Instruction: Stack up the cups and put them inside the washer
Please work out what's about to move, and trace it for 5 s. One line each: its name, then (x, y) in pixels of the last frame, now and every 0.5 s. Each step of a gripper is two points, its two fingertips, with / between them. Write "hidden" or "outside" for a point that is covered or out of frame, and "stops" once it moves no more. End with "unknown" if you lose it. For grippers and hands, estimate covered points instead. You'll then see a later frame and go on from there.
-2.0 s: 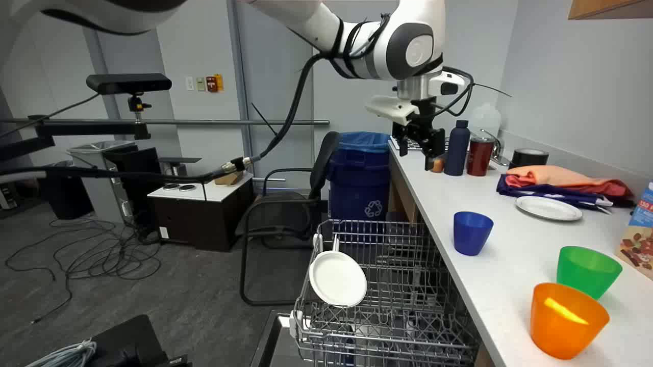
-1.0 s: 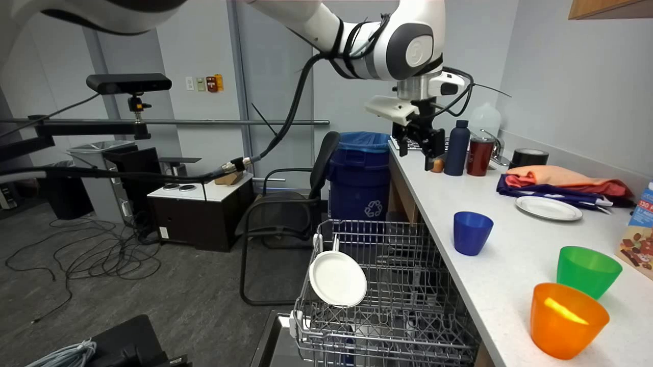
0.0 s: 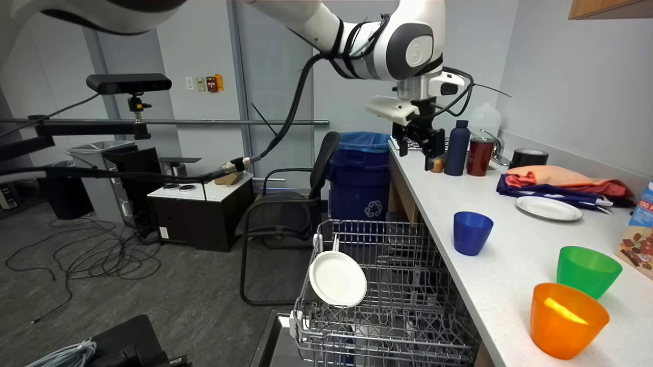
gripper: (429, 169)/(406, 156) (429, 169)/(406, 156) (433, 170)/(409, 158) (458, 177)/(431, 166) (516, 193)/(485, 179) (555, 218)/(513, 201) (574, 237)/(526, 219) (573, 252)/(523, 233) (579, 257)/(527, 238) (576, 258)/(525, 239) (555, 257)/(530, 247)

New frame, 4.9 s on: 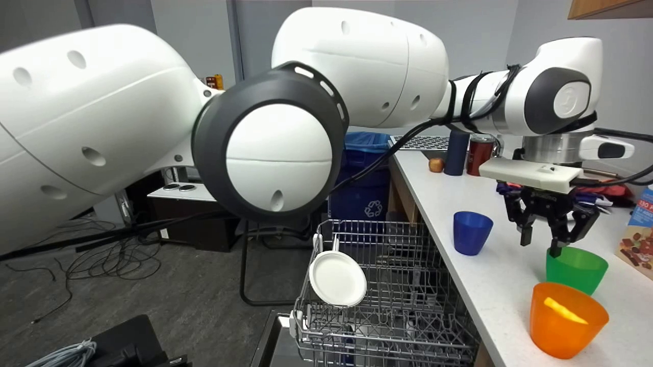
green plastic cup: (575, 272) (564, 260) (542, 214) (510, 190) (479, 166) (478, 180) (477, 194) (475, 205) (472, 212) (469, 220) (468, 220)
gripper: (557, 258)/(528, 246) (548, 244)/(546, 243) (527, 200)/(525, 199) (486, 148)/(484, 148) (468, 153)/(466, 153) (467, 167)/(466, 167) (472, 182)/(470, 182) (466, 190)/(464, 189) (463, 190)/(460, 189) (477, 188)/(454, 182) (482, 181)/(449, 173)

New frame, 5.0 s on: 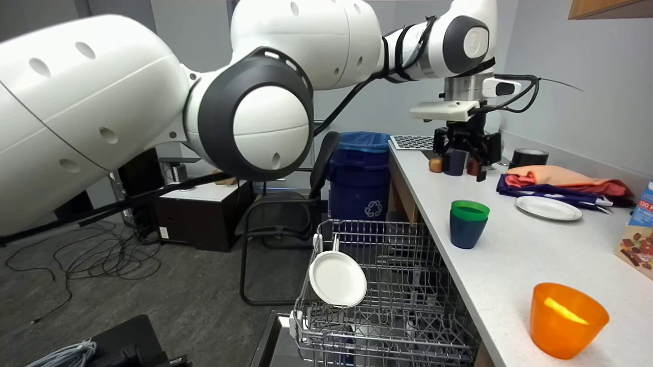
green plastic cup: (468, 220) (468, 220) (468, 220) (468, 220) (468, 220) (467, 220) (461, 216) (437, 206) (413, 199) (403, 202) (397, 209)
blue plastic cup: (467, 228) (467, 228) (467, 228) (467, 228) (467, 228) (466, 228) (460, 224) (436, 214) (411, 206) (401, 209) (395, 215)
gripper: (482, 181)/(449, 173) (480, 173)/(447, 165) (472, 197)/(441, 187) (464, 213)/(434, 201) (464, 223)/(434, 210) (456, 223)/(440, 217) (450, 218)/(448, 217) (429, 208)/(427, 207) (399, 198)/(397, 197) (393, 205)/(391, 204) (390, 209)/(388, 208)

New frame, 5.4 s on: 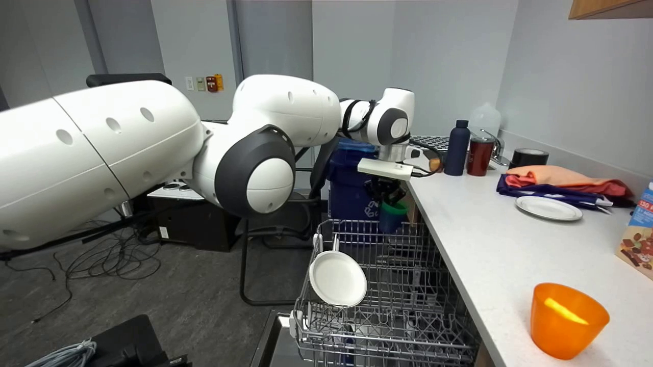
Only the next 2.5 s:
green plastic cup: (392, 214) (382, 224) (381, 233) (381, 238) (381, 240) (378, 262)
blue plastic cup: (390, 220) (380, 230) (379, 240) (379, 244) (380, 246) (377, 268)
gripper: (383, 215)/(381, 214) (373, 223)/(371, 223) (371, 232)/(369, 232) (371, 238)/(369, 238) (372, 239)/(370, 239) (378, 240)/(366, 238)

